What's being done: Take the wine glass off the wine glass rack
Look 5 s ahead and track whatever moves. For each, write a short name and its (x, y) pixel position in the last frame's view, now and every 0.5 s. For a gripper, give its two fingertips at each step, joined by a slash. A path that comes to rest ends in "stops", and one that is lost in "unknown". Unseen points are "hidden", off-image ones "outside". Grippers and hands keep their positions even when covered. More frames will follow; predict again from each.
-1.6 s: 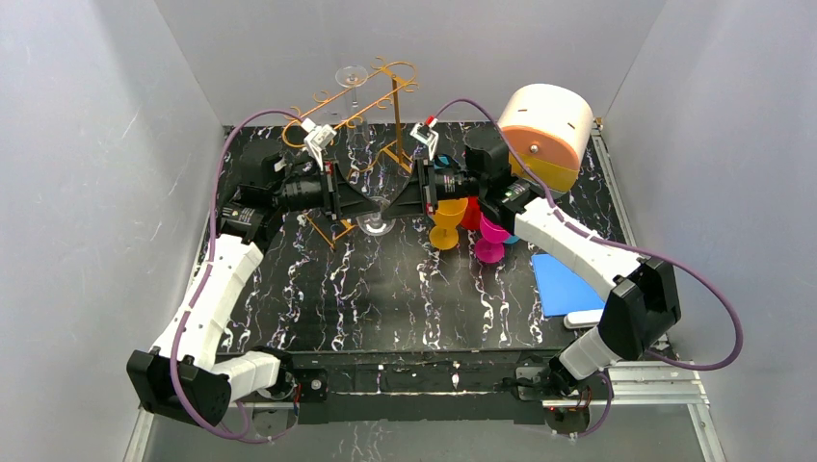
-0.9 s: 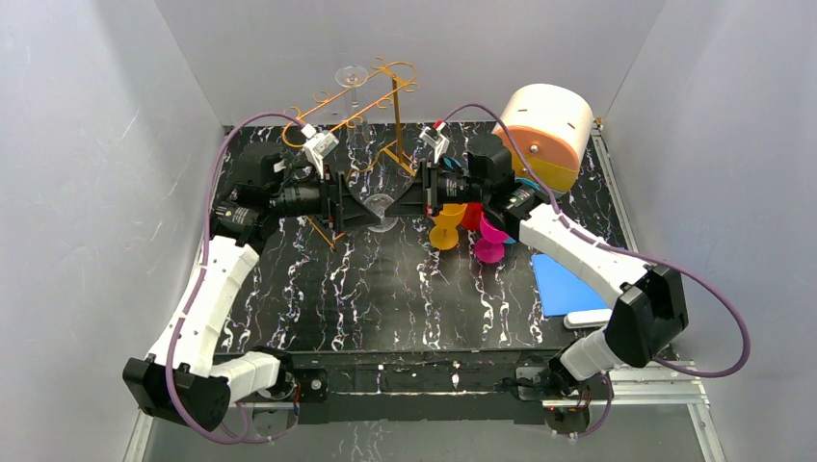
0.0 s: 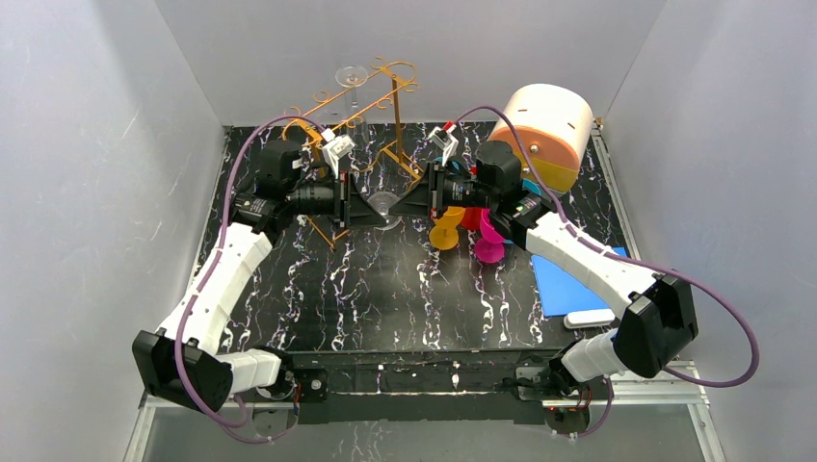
clear wine glass: (383, 205) (385, 205) (387, 204) (395, 208) (402, 211) (405, 212) (410, 214) (418, 218) (424, 221) stops
robot's left gripper: (386, 222)/(387, 222) (387, 222)/(387, 223) (386, 231)/(386, 231) (385, 241)/(385, 241) (380, 262)/(380, 263) (379, 271)/(379, 272) (379, 272)/(379, 273) (380, 274)/(380, 275) (382, 274)/(382, 275) (382, 275)/(381, 276) (384, 246)/(378, 283)
robot's right gripper: (389, 209)/(390, 209) (390, 209)/(391, 208) (391, 200)/(399, 196) (425, 176)/(440, 178) (433, 181)/(444, 185) (436, 174)/(443, 183) (433, 171)/(434, 180) (437, 179)/(435, 184) (438, 192)/(436, 194) (441, 197)/(441, 198) (437, 200)/(437, 200)

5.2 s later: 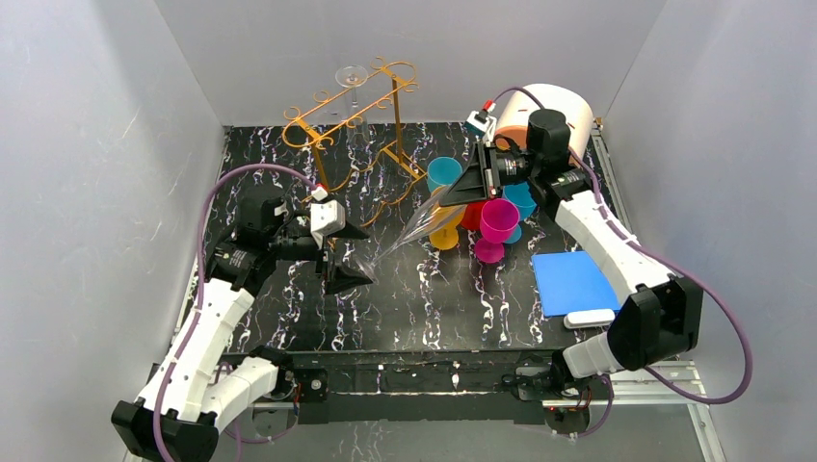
clear wine glass: (423, 225) (425, 216) (443, 206) (456, 234) (453, 251) (450, 243) stops
robot's left gripper: (371, 240)/(375, 279) (366, 237)/(374, 276) (360, 221)/(376, 254) (362, 224)/(382, 241) (347, 201)/(372, 223) (317, 194)/(351, 208) (310, 197)/(346, 207) (307, 204)/(344, 211) (310, 208)/(347, 215) (302, 207)/(340, 213) (282, 199)/(323, 201)
robot's right gripper: (438, 201)/(438, 202) (441, 197)/(441, 197) (457, 190)/(458, 190) (459, 222)/(460, 222) (447, 239)/(449, 239) (444, 232)/(445, 232) (446, 230)/(447, 229) (443, 229)/(445, 228) (439, 230)/(444, 227) (432, 231)/(446, 223) (428, 211)/(450, 199)

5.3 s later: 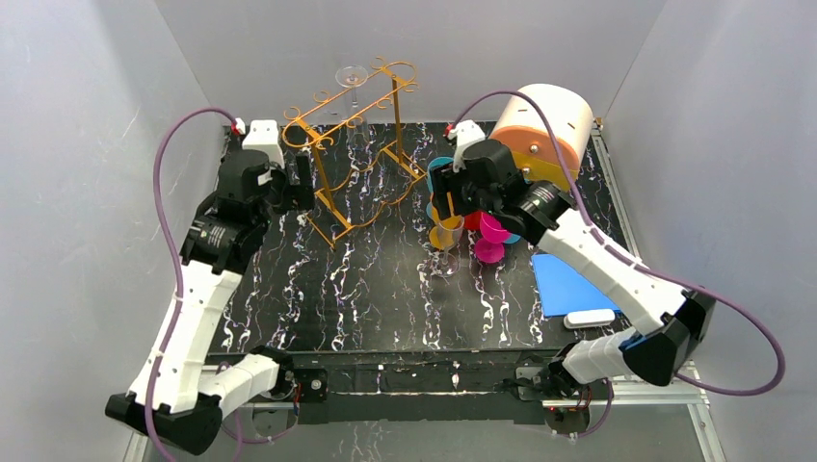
clear wine glass: (355, 112) (355, 112) (355, 112) (355, 112) (355, 112) (358, 113) (361, 115) (354, 118) (347, 122) (340, 126) (344, 131)
gold wire glass rack: (359, 148) (359, 148) (359, 148) (359, 148) (359, 148) (360, 148) (362, 150) (362, 154) (362, 158) (361, 162) (361, 166)
robot's left gripper: (262, 186)/(307, 183) (213, 167)/(254, 150) (242, 97)/(269, 77) (299, 69)/(310, 51) (320, 69)/(332, 53) (344, 77)/(355, 65) (346, 74)/(349, 70) (348, 75)/(351, 71) (338, 92)/(343, 87) (335, 107)/(340, 102) (327, 116)/(337, 108)
robot's right gripper: (433, 200)/(461, 189) (452, 174)/(487, 166) (457, 164)/(492, 162) (470, 166)/(501, 172) (463, 176)/(494, 183) (453, 181)/(481, 187) (456, 179)/(484, 186) (441, 181)/(470, 187) (430, 152)/(464, 153) (406, 139)/(433, 142) (375, 130)/(397, 137)

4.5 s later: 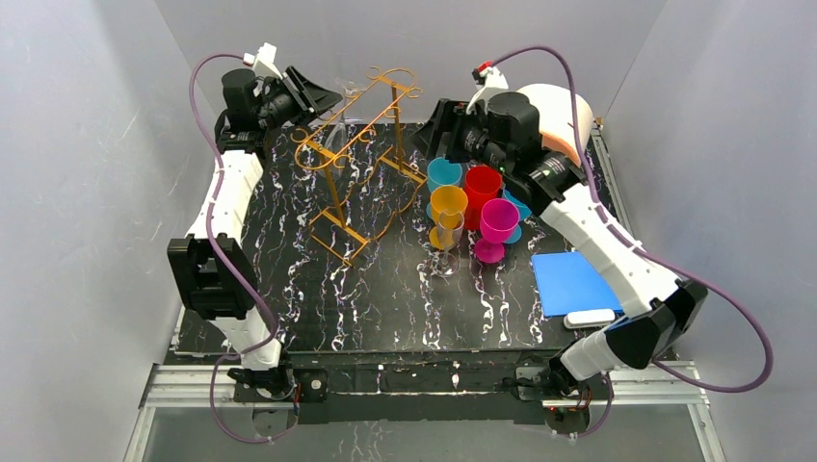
clear wine glass: (340, 126) (344, 131) (347, 135) (347, 135) (349, 134) (349, 134) (349, 133) (346, 122) (338, 112) (339, 106) (345, 96)
robot's left gripper: (337, 101)/(342, 96) (328, 113)/(336, 106) (326, 123)/(338, 115) (309, 101)/(330, 92) (307, 92)/(321, 79) (325, 93)/(332, 86) (335, 97)/(342, 90) (342, 98)/(346, 94) (342, 97)/(343, 97) (341, 93)/(342, 92) (342, 83)/(342, 83)
robot's right gripper: (411, 136)/(442, 137) (382, 131)/(405, 137) (383, 116)/(401, 126) (386, 123)/(405, 130) (398, 132)/(419, 138) (420, 137)/(437, 141) (424, 149)/(438, 152) (432, 152)/(451, 152) (433, 155)/(453, 155) (430, 164)/(451, 166) (426, 163)/(446, 167)

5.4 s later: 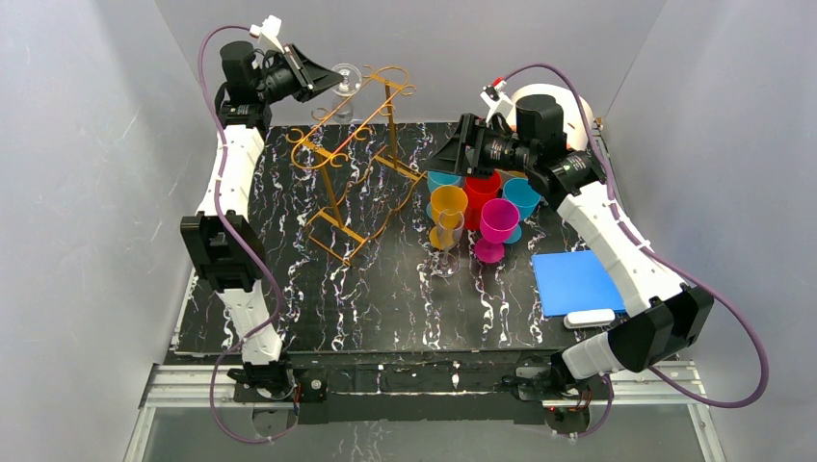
clear wine glass: (343, 93) (332, 77) (292, 75) (250, 124) (258, 194) (307, 237) (359, 268) (384, 269) (395, 272) stops
robot's left gripper: (342, 76)/(342, 76) (328, 60)/(329, 60) (288, 60)/(288, 59) (256, 108)/(257, 108) (276, 188)/(277, 188) (321, 242)/(322, 242) (372, 264)/(373, 264) (390, 261)/(390, 261) (396, 270)/(396, 270) stops
robot's right gripper: (424, 163)/(444, 168) (425, 163)/(444, 167) (436, 145)/(456, 145) (440, 142)/(465, 142) (460, 161)/(483, 163) (450, 224)/(462, 221) (453, 258)/(462, 258) (429, 262)/(436, 266) (407, 270)/(410, 270) stops

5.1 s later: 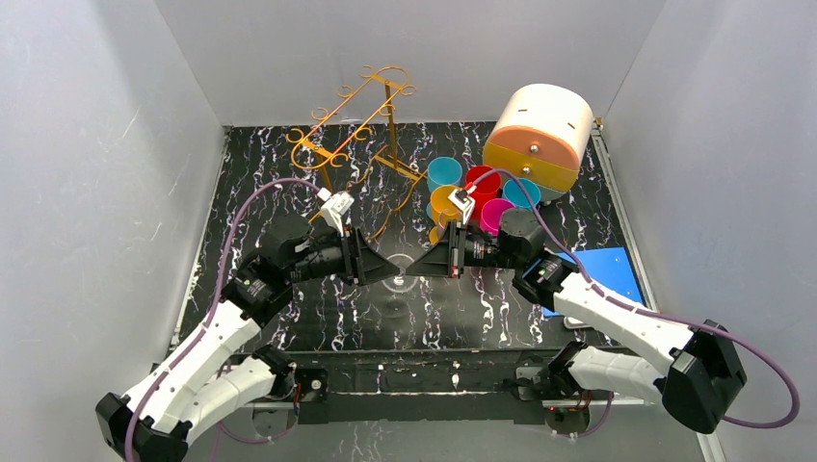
clear wine glass: (400, 272) (400, 272) (401, 271) (403, 271) (403, 269) (399, 266) (392, 262) (399, 261) (416, 256) (422, 246) (429, 244)
robot's left gripper: (393, 268)/(399, 269) (395, 288)/(400, 289) (401, 284)/(403, 284) (404, 286)/(406, 287) (406, 284)/(407, 284) (406, 282)/(407, 282) (400, 285)/(400, 285) (387, 300)/(387, 300) (388, 309)/(387, 310) (392, 301)/(391, 301) (396, 296)/(396, 296)
robot's right gripper: (406, 269)/(406, 269) (407, 272)/(407, 272) (407, 271)/(407, 271) (410, 269)/(410, 269) (410, 270)/(410, 270) (411, 271)/(411, 270) (413, 263)/(418, 258) (438, 229)/(453, 224) (436, 217)/(463, 212) (453, 206)/(466, 205) (457, 213)/(460, 212)

